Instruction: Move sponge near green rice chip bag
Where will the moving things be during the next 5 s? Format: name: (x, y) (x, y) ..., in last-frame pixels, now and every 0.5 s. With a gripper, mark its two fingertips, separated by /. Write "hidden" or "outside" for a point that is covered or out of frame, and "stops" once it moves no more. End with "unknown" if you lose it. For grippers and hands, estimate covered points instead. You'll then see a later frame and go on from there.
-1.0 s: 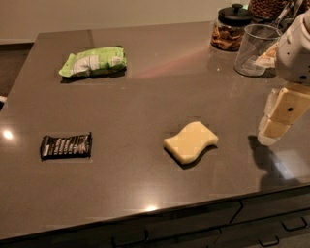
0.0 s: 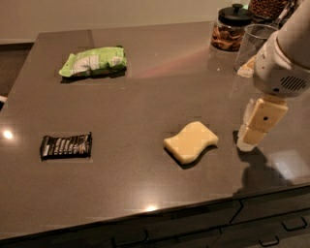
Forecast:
yellow sponge: (191, 142) (191, 142) (191, 142) (191, 142) (190, 141) (187, 134) (178, 119) (171, 105) (170, 103) (157, 94) (142, 83)
robot gripper: (244, 147)/(239, 73) (229, 157)/(221, 89) (220, 166)/(211, 101) (211, 170)/(202, 105) (202, 163)/(195, 113) (193, 148)/(189, 118) (183, 127)/(182, 111) (175, 112)/(175, 98) (173, 111)/(173, 96) (159, 102)/(160, 88) (142, 89)/(144, 77)

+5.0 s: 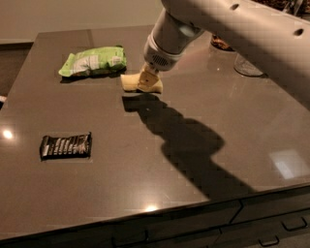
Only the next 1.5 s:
yellow sponge: (142, 83) (133, 78) (128, 76) (126, 75)
robot gripper: (142, 89)/(144, 77) (132, 80)/(135, 71) (126, 76)/(130, 69) (124, 76)/(127, 68)

